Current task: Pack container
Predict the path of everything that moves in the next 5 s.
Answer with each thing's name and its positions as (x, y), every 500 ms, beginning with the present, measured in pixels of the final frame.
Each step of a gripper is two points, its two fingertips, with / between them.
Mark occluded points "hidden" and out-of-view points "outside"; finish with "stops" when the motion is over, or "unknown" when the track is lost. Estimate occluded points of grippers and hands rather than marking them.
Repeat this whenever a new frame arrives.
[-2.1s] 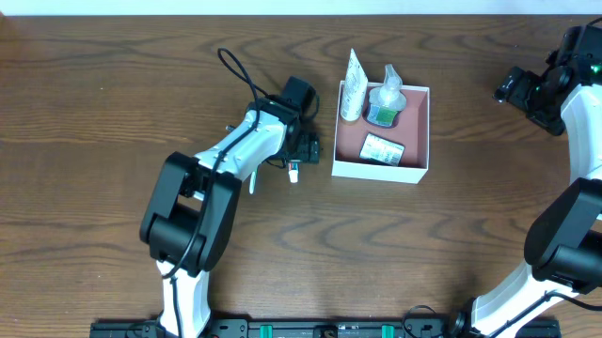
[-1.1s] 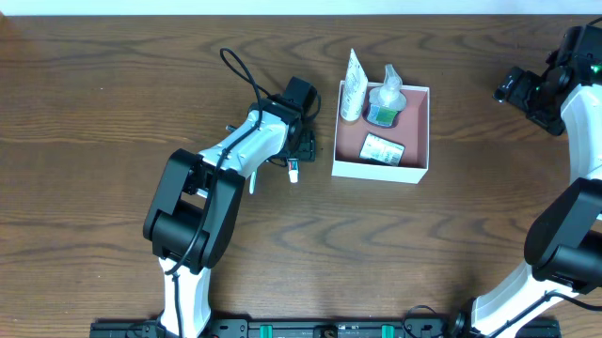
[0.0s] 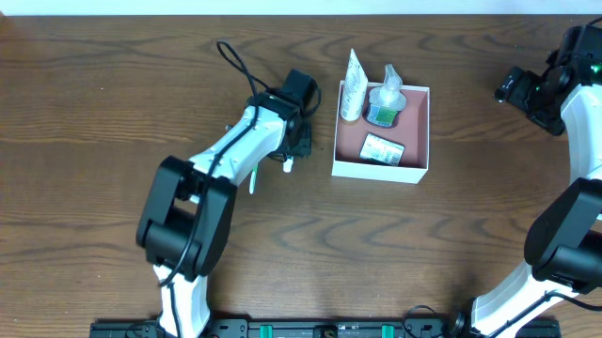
small Colgate toothpaste tube: (292, 142) hidden hidden hidden hidden (386, 136) stops
robot's left gripper: (287, 145)/(296, 146) (306, 97)/(317, 98) (388, 118)/(396, 126) (385, 124)/(398, 138) (330, 98)/(361, 122) (217, 117)/(259, 125) (233, 149)/(271, 156) (237, 154)/(273, 159) (241, 158)/(275, 161) (243, 159)/(276, 161) (243, 162)/(276, 165)

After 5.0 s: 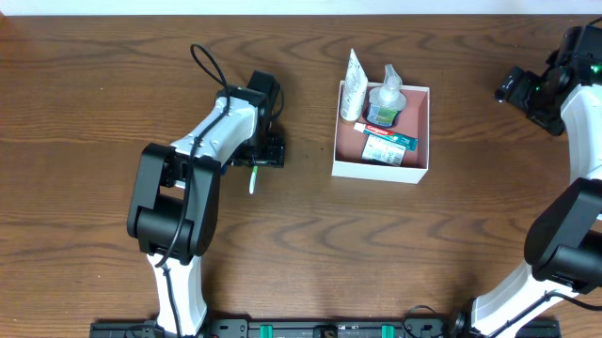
green and white toothbrush: (259, 154) (259, 154) (258, 152) (293, 128) (345, 121) (398, 115) (388, 137) (392, 134) stops
robot's left gripper: (243, 162)/(276, 165) (253, 164)/(266, 165) (259, 164)/(259, 164) (298, 71)/(299, 71) (376, 111)/(377, 112) (383, 122)/(384, 124) (378, 117)/(386, 130) (276, 71)/(310, 93) (191, 135)/(228, 137) (205, 153)/(239, 154) (212, 157)/(245, 158)

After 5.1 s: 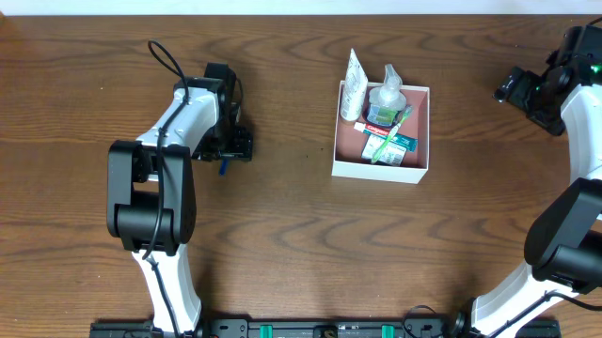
blue disposable razor: (229, 149) (231, 150) (233, 149) (234, 146) hidden hidden hidden (379, 130) stops
robot's left gripper: (212, 158)/(245, 160) (225, 159)/(237, 160) (233, 160)/(235, 161) (239, 139)/(240, 139) (343, 81)/(343, 82) (388, 108)/(389, 110) (379, 116)/(389, 128) (342, 114)/(369, 146) (295, 123)/(331, 161) (287, 124)/(329, 155) (244, 131)/(290, 153)

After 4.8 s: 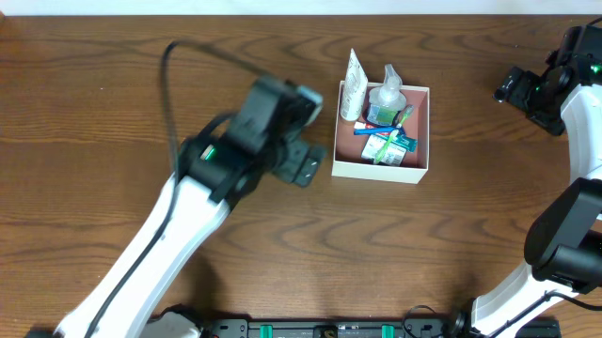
robot's left gripper: (274, 126)/(318, 153) (199, 157)/(247, 168) (168, 177)/(220, 183) (162, 182)/(215, 186) (169, 188)/(219, 191) stops
robot's right gripper: (501, 94)/(539, 118) (501, 94)/(539, 119) (501, 94)/(539, 119) (503, 94)/(541, 119) (503, 94)/(541, 119) (503, 94)/(541, 119) (503, 94)/(541, 119) (497, 94)/(537, 118) (470, 145)/(519, 162) (455, 179)/(500, 188) (445, 183)/(492, 184)

